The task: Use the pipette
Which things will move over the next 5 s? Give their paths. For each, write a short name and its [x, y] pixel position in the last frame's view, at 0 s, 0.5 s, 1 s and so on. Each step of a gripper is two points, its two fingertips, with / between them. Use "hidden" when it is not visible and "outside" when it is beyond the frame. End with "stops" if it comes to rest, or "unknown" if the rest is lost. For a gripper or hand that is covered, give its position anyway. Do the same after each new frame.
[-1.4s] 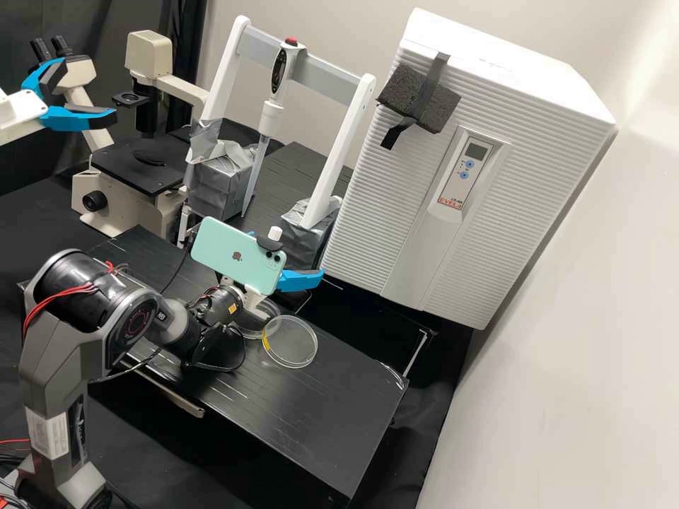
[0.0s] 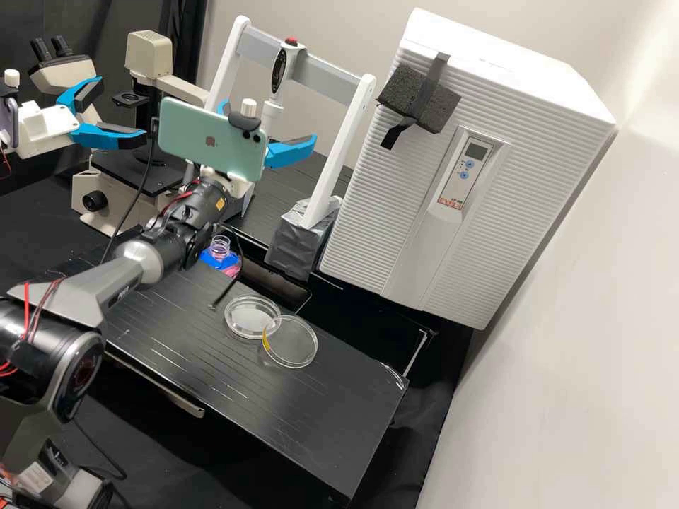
white electronic pipette: [269, 119] [269, 119] [269, 119] [269, 119] [269, 119] [269, 119] [269, 119] [269, 119] [271, 118] [275, 109] [275, 99]
robot's left gripper: [128, 135]/[87, 85] [123, 127]/[80, 81] [123, 127]/[79, 81] [123, 127]/[80, 82] [122, 128]/[79, 83] [121, 129]/[79, 83] [120, 127]/[77, 82] [119, 129]/[76, 84] [119, 128]/[76, 85] [119, 128]/[76, 85] [129, 149]/[93, 108]
robot's right gripper: [313, 140]/[226, 104] [314, 127]/[234, 100] [293, 116]/[265, 106] [296, 113]/[268, 103] [298, 116]/[270, 106] [296, 115]/[267, 106] [292, 111]/[264, 102] [292, 112]/[263, 102] [291, 111]/[263, 98] [301, 95]/[271, 81] [281, 107]/[252, 91]

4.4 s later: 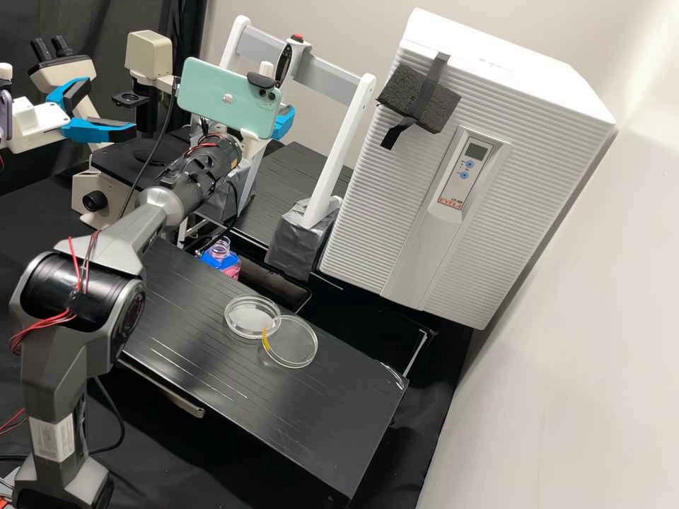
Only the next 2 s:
white electronic pipette: [273, 116] [281, 91] [257, 123] [247, 140] [244, 148]
robot's left gripper: [119, 128]/[76, 85] [121, 132]/[80, 92] [135, 168]/[103, 126] [133, 222]/[108, 178] [133, 232]/[110, 188]
robot's right gripper: [292, 109]/[263, 96] [301, 87]/[272, 71] [269, 124]/[240, 109] [270, 123]/[242, 107] [266, 140]/[238, 125]

